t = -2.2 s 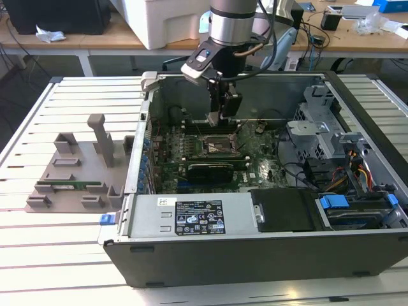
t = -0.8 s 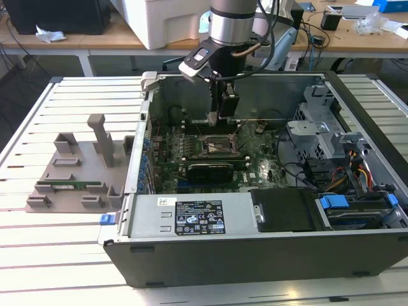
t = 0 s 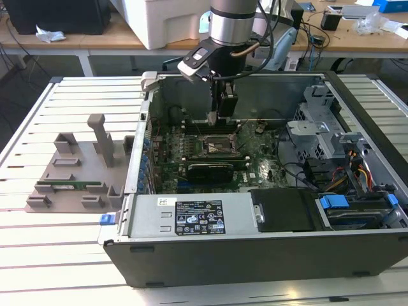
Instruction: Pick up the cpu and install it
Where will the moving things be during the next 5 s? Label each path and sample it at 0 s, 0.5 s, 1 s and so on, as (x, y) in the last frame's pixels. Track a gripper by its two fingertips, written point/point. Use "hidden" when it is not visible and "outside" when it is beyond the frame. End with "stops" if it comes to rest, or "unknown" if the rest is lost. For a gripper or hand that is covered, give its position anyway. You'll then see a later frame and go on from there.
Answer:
square silver CPU: (219, 119) (219, 119) (219, 119) (219, 119) (219, 120) (218, 124) (218, 127) (217, 130) (217, 133) (217, 135) (217, 136)
gripper: (219, 126)/(215, 113) (219, 125)/(216, 113) (218, 125)/(216, 113) (218, 125)/(216, 113) (218, 127)/(216, 114) (218, 130)/(215, 118) (217, 134)/(215, 121) (217, 136)/(215, 124) (217, 138)/(214, 125) (217, 140)/(214, 127) (217, 142)/(214, 129)

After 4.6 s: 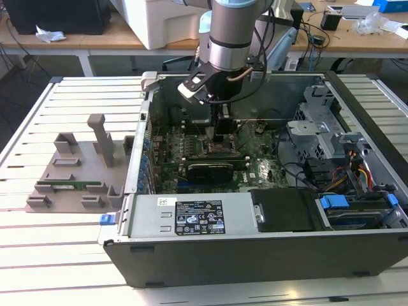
square silver CPU: (217, 135) (217, 136) (217, 137) (217, 138) (217, 139) (217, 140) (217, 141) stops
gripper: (217, 140)/(214, 128) (217, 142)/(214, 130) (216, 143)/(214, 131) (216, 145)/(214, 132) (216, 146)/(214, 133) (216, 147)/(214, 134) (216, 148)/(213, 136) (217, 150)/(214, 137) stops

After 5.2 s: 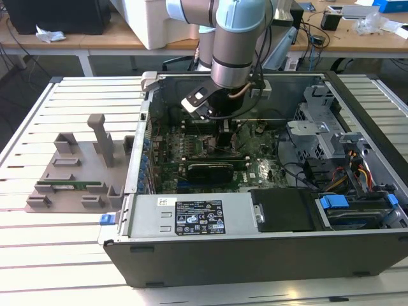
gripper: (218, 151)/(217, 139) (218, 152)/(216, 138) (218, 150)/(217, 135) (218, 147)/(217, 133) (217, 144)/(217, 138) (217, 142)/(217, 142) (217, 144)/(217, 144) (219, 143)/(219, 143) (220, 136)/(220, 136) (221, 132)/(221, 132) (221, 129)/(221, 129)

